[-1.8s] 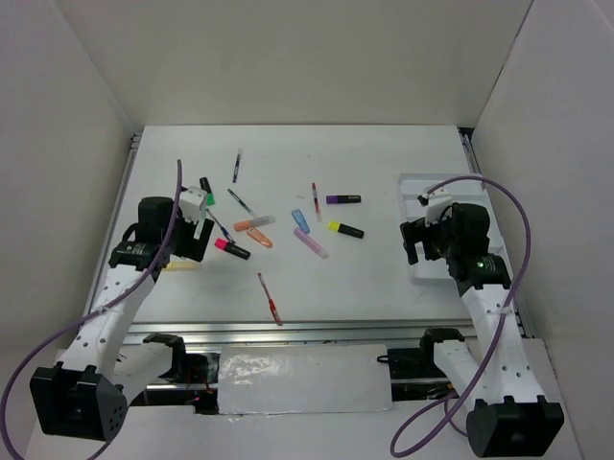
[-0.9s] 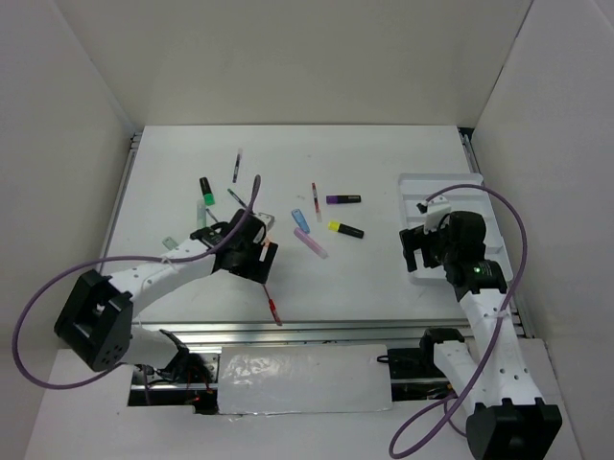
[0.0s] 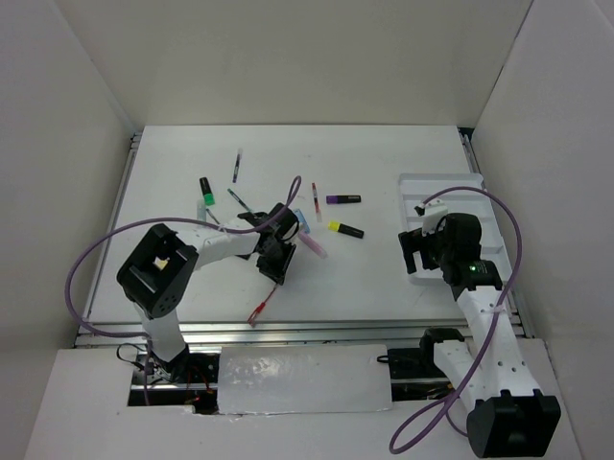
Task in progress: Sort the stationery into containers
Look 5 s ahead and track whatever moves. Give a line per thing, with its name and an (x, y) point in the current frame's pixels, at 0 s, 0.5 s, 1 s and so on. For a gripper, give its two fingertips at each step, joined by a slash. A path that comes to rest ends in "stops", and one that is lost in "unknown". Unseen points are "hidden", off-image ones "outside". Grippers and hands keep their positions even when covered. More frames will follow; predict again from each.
red ballpoint pen: (265, 302) (271, 303) (293, 294) (299, 292) (300, 292) (303, 289) hidden hidden (445, 263) stops
robot's left gripper: (278, 281)/(283, 282) (288, 281)/(289, 282) (316, 258)/(317, 258) (321, 267)/(322, 267) (322, 268)/(323, 268) (304, 255)/(323, 251) (285, 223)/(306, 224) (284, 224)/(306, 225) (270, 218)/(294, 218) (288, 191)/(313, 193) (298, 202)/(317, 203)
robot's right gripper: (405, 255)/(435, 244) (403, 254)/(429, 236) (352, 281)/(354, 252) (312, 316)/(299, 295) (300, 298)/(291, 286) (301, 287)/(301, 287) (415, 240)/(415, 239) (453, 264)/(453, 262) (449, 266)/(449, 256) (448, 241)/(451, 228) (435, 228)/(443, 216)

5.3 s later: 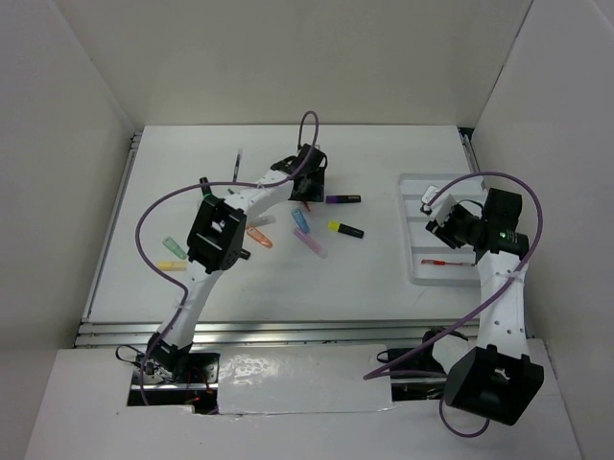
red gel pen with clear cap: (304, 199) (310, 197) (318, 209) (329, 238) (336, 249) (342, 259) (342, 259) hidden (460, 274) stops
robot's left gripper: (301, 199)/(318, 200) (309, 198)/(313, 198) (311, 201)/(313, 201) (329, 234)/(331, 234) (337, 257)/(338, 256) (339, 259)/(341, 259) (336, 261)/(345, 259) (308, 231)/(325, 228) (298, 224)/(318, 221) (259, 201)/(285, 198) (232, 166)/(247, 167)
robot's right gripper: (434, 229)/(442, 217) (427, 230)/(433, 219) (394, 235)/(396, 224) (365, 244)/(363, 232) (352, 258)/(347, 246) (349, 260)/(346, 254) (351, 253)/(351, 251) (439, 250)/(439, 248) (467, 264)/(467, 262) (468, 269)/(469, 255) (451, 236)/(458, 212)

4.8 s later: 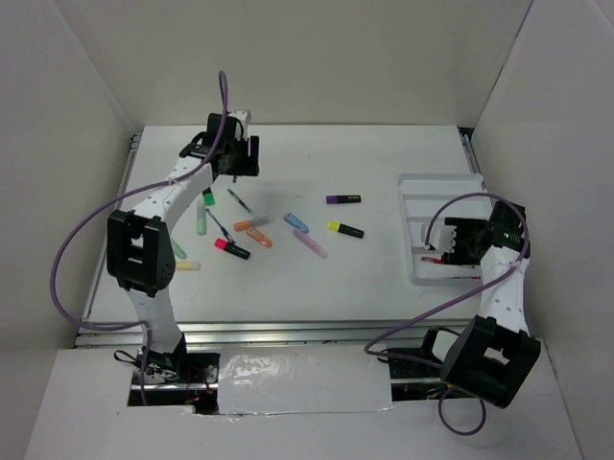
green gel pen: (243, 203) (243, 203) (243, 203) (241, 200) (231, 192) (294, 227) (333, 261) (337, 270) (342, 269) hidden hidden
robot's left gripper: (237, 168)/(258, 170) (223, 196)/(242, 192) (235, 204)/(248, 201) (238, 202)/(242, 201) (229, 199)/(231, 198) (304, 199)/(306, 199) (329, 263)/(331, 263) (334, 271)/(335, 270) (331, 268)/(340, 268) (295, 226)/(312, 225) (263, 211)/(284, 206)
robot's right gripper: (460, 250)/(462, 228) (440, 233)/(451, 210) (431, 233)/(443, 212) (429, 233)/(439, 211) (420, 232)/(430, 210) (385, 235)/(388, 210) (356, 258)/(351, 240) (348, 273)/(341, 258) (350, 262)/(349, 260) (459, 256)/(459, 254) (469, 267)/(469, 265)

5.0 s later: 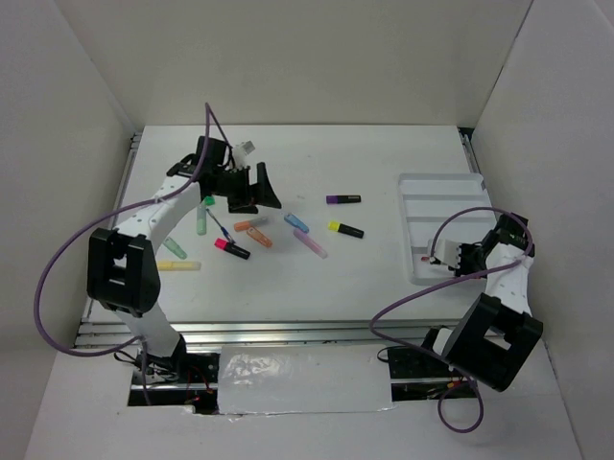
red gel pen with clear cap: (460, 278) (459, 276) (453, 268) (451, 265) (451, 265) (451, 265) hidden hidden hidden hidden (451, 265)
blue ballpoint pen: (221, 226) (221, 226) (221, 226) (222, 226) (225, 226) (236, 205) (310, 237) (326, 260) (328, 260) (349, 249) hidden
robot's left gripper: (258, 211)/(280, 205) (209, 201)/(237, 192) (196, 215)/(217, 207) (213, 224)/(230, 217) (222, 223)/(227, 221) (236, 196)/(237, 195) (311, 234)/(312, 233) (329, 258)/(330, 257) (331, 258)/(331, 257) (321, 262)/(334, 254) (292, 225)/(314, 226)
robot's right gripper: (469, 267)/(469, 266) (470, 266)/(470, 256) (450, 236)/(451, 226) (440, 239)/(442, 229) (437, 240)/(439, 230) (429, 237)/(432, 221) (370, 249)/(369, 225) (337, 266)/(331, 252) (336, 258)/(332, 250) (356, 242)/(355, 241) (461, 258)/(461, 257)

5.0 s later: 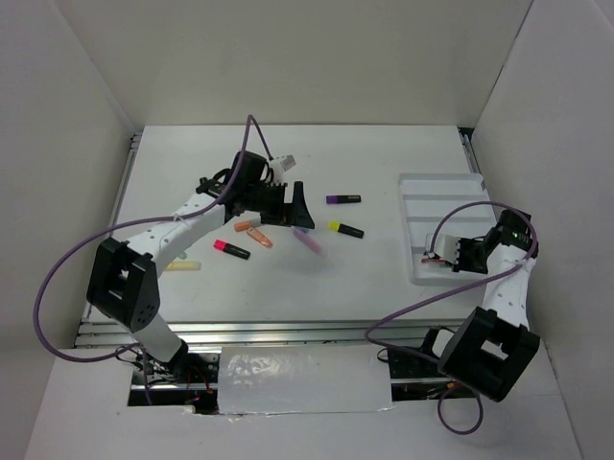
dark purple gel pen: hidden hidden (237, 166) (237, 166) (231, 166) (231, 166) (230, 166) (231, 165) (251, 183) (296, 179) (316, 192)
robot's left gripper: (292, 224)/(314, 225) (264, 204)/(290, 201) (252, 166)/(274, 168) (230, 171)/(244, 171) (235, 174)/(245, 174) (233, 176)/(252, 177) (221, 161)/(240, 162) (224, 173)/(231, 173) (245, 192)/(246, 192) (289, 194)/(289, 194) (307, 210)/(307, 210)
robot's right gripper: (463, 259)/(463, 258) (465, 271)/(465, 268) (460, 261)/(461, 251) (451, 236)/(461, 217) (440, 235)/(457, 212) (435, 231)/(452, 208) (433, 233)/(451, 210) (432, 233)/(449, 210) (398, 212)/(413, 199) (347, 184)/(355, 178) (324, 179)/(330, 177)

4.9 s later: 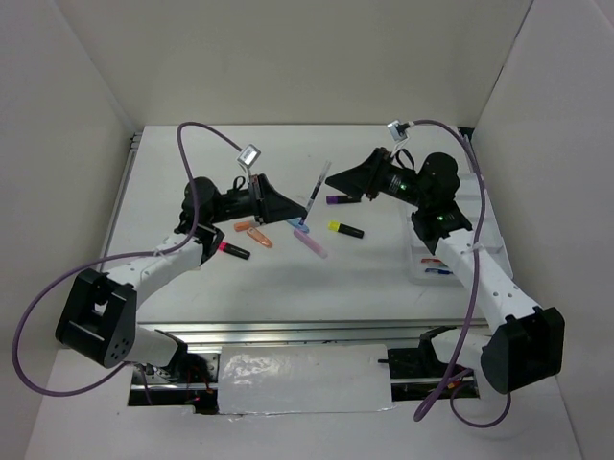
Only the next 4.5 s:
dark purple gel pen: (316, 193) (319, 191) (374, 171) hidden hidden hidden (458, 274) stops
robot's left gripper: (306, 209)/(306, 209) (312, 209)/(312, 209) (294, 200)/(308, 204) (267, 192)/(291, 199) (259, 199)/(284, 205) (252, 202)/(274, 211) (249, 221)/(260, 238) (259, 228)/(258, 244) (262, 232)/(260, 246) (262, 237)/(261, 245)
robot's right gripper: (326, 179)/(333, 176) (319, 178)/(321, 178) (366, 163)/(366, 163) (455, 237)/(455, 237) (447, 257)/(447, 257) (441, 260)/(442, 252) (433, 240)/(436, 229) (425, 248)/(429, 236) (421, 243)/(426, 230) (402, 235)/(413, 220)

